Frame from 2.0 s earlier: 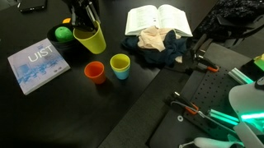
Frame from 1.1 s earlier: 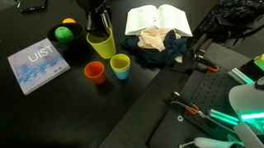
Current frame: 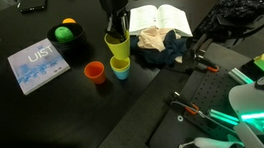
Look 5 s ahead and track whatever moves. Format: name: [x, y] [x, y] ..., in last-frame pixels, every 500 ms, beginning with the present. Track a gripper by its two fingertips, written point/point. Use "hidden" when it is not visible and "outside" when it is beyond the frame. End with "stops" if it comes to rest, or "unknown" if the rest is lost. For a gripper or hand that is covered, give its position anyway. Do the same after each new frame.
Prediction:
yellow cup: [118, 45] [111, 51] [116, 55] [120, 58] [118, 57] [117, 55] [120, 52] [122, 51] [123, 54] [124, 56] [125, 58]
gripper: [125, 44]/[124, 45] [117, 50]/[116, 51] [121, 54]/[121, 55] [124, 57]/[124, 58] [121, 56]/[121, 57] [120, 54]/[120, 55] [123, 51]/[122, 52] [125, 49]/[125, 50] [125, 52]/[125, 53] [126, 56]/[126, 57] [127, 57]/[126, 58]

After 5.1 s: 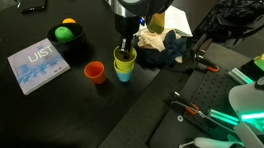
yellow cup: [125, 58] [125, 60] [124, 61] [123, 65] [122, 68] [121, 66] [122, 67] [123, 68] [122, 72] stops
yellow cup: [124, 67] [124, 69] [123, 69] [121, 73] [121, 77] stops
blue cup: [124, 70] [124, 72] [123, 73] [121, 76] [120, 80] [121, 79] stops
gripper: [127, 58]/[126, 58] [127, 59]/[127, 60] [126, 59]/[125, 60] [125, 63]/[124, 64] [123, 66]/[123, 67] [121, 62]/[121, 63] [123, 63]/[123, 64] [124, 64]/[124, 65] [125, 60]/[124, 69] [125, 58]/[124, 70] [127, 56]/[125, 74]

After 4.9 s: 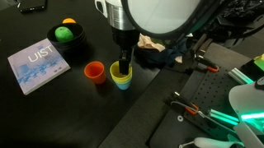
orange cup: [96, 72] [96, 72] [96, 72] [96, 72] [96, 72] [96, 72] [96, 72] [96, 72] [97, 73] [100, 75] [101, 76]
gripper: [127, 56]/[126, 74] [117, 50]/[113, 68] [104, 67]/[100, 89] [92, 71]/[89, 92] [84, 60]/[82, 78] [87, 55]/[86, 72] [90, 48]/[90, 64] [97, 56]/[96, 72] [104, 62]/[102, 76] [103, 70]/[103, 75] [103, 72]/[103, 73]

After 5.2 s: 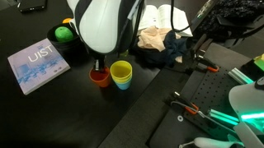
orange cup: [101, 76] [90, 70] [85, 58] [88, 47] [92, 38] [96, 30] [103, 29] [110, 28] [113, 23] [111, 12] [112, 10]
gripper: [103, 72]/[102, 73] [92, 65]/[91, 66] [88, 54]/[88, 54] [90, 42]/[90, 43] [94, 33]/[94, 34] [100, 21]/[100, 22] [109, 18]/[109, 19] [120, 24]/[120, 25] [111, 11]/[110, 13] outside [118, 0]/[117, 1]

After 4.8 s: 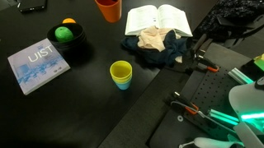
orange cup: [109, 6] [115, 14] [113, 19] [119, 30] [125, 39] [125, 47] [120, 54] [118, 57] [117, 57] [118, 58] [119, 59]
gripper: outside [124, 11]/[123, 11] [124, 18]/[123, 18] [129, 27]/[128, 27] [137, 39]/[136, 40] [135, 45]/[134, 45] [133, 55]/[132, 56] [125, 53]/[124, 54] [127, 55]/[126, 55] [126, 54]/[125, 54] [127, 55]/[126, 56]

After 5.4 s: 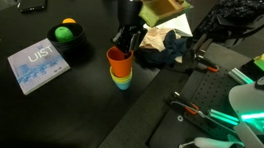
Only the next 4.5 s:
yellow cup: [122, 73] [122, 74] [123, 75] [119, 76] [116, 75] [115, 77] [114, 82] [112, 86] [111, 89] [112, 91]
yellow cup: [122, 76] [123, 77] [123, 78] [119, 79] [117, 78] [115, 80] [114, 85] [113, 89] [112, 91] [113, 93]
blue cup: [123, 79] [123, 80] [124, 81] [119, 82] [117, 82] [115, 84] [115, 87] [114, 91] [113, 93] [113, 95]
orange cup: [120, 61] [121, 63] [120, 67] [117, 67] [115, 67] [114, 69] [111, 74] [109, 78] [109, 81] [110, 83]
gripper: [129, 59]/[128, 59] [129, 61]/[128, 62] [128, 64]/[127, 65] [125, 65]/[124, 65] [122, 64]/[121, 64] [121, 66]/[120, 67] [120, 70]/[119, 71] [116, 74]/[115, 75] [117, 76]/[116, 77] [119, 79]/[118, 79]

